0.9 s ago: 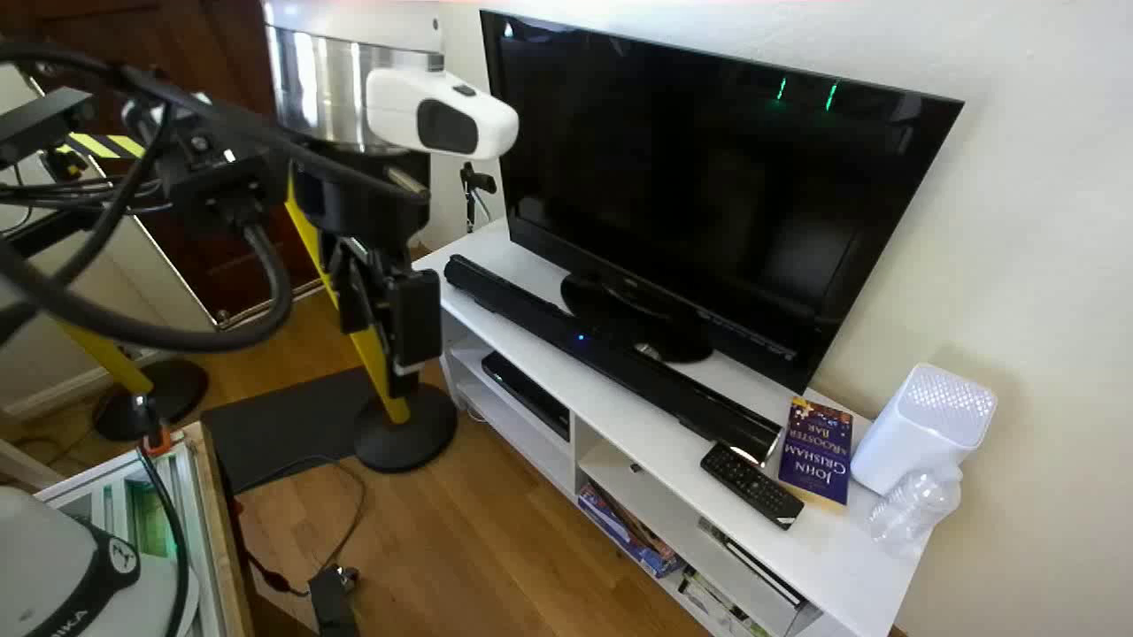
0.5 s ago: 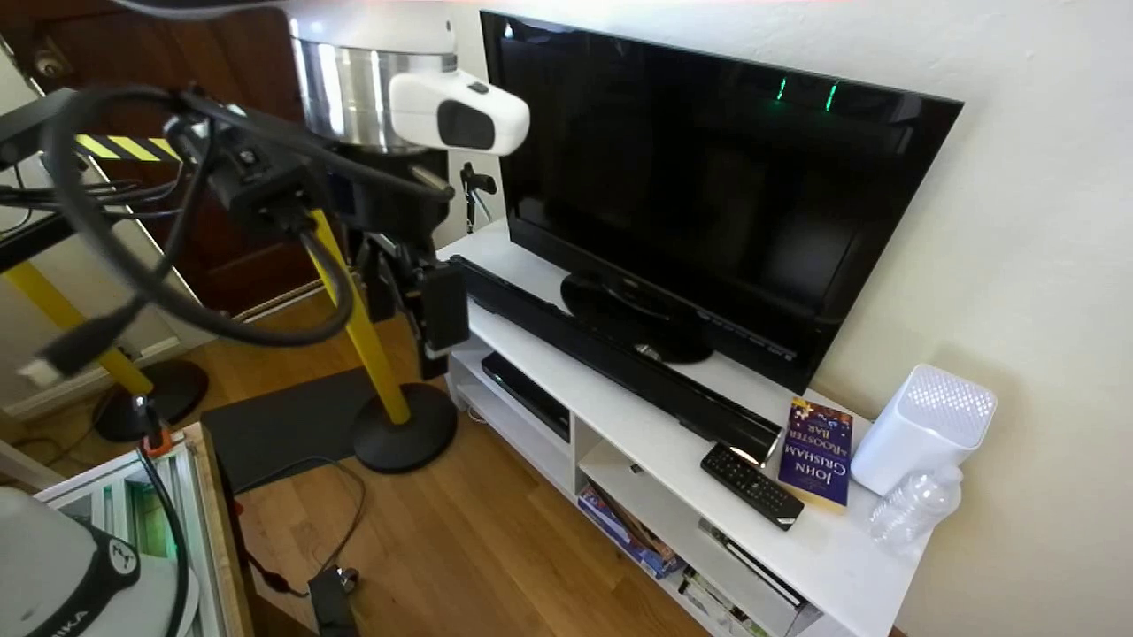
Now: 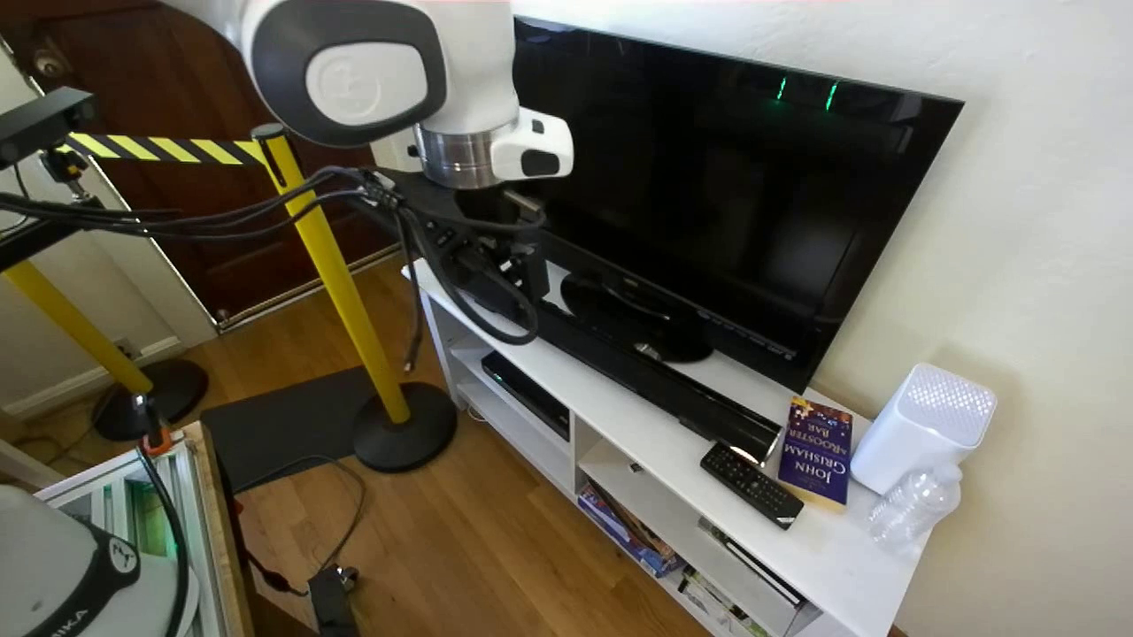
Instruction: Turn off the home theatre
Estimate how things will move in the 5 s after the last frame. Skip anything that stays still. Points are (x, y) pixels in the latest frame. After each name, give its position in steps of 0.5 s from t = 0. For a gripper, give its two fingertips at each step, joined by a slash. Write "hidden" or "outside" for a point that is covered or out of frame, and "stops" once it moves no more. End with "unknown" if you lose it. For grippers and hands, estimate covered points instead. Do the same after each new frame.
gripper: (523, 317)/(473, 283) (556, 264)/(508, 242) (581, 253)/(536, 235) (582, 253)/(536, 235) (583, 289)/(539, 270) (599, 302)/(564, 288) (606, 304)/(595, 299) (608, 301)/(608, 301) (608, 301)/(608, 301) (605, 309)/(605, 309) (603, 318)/(603, 317)

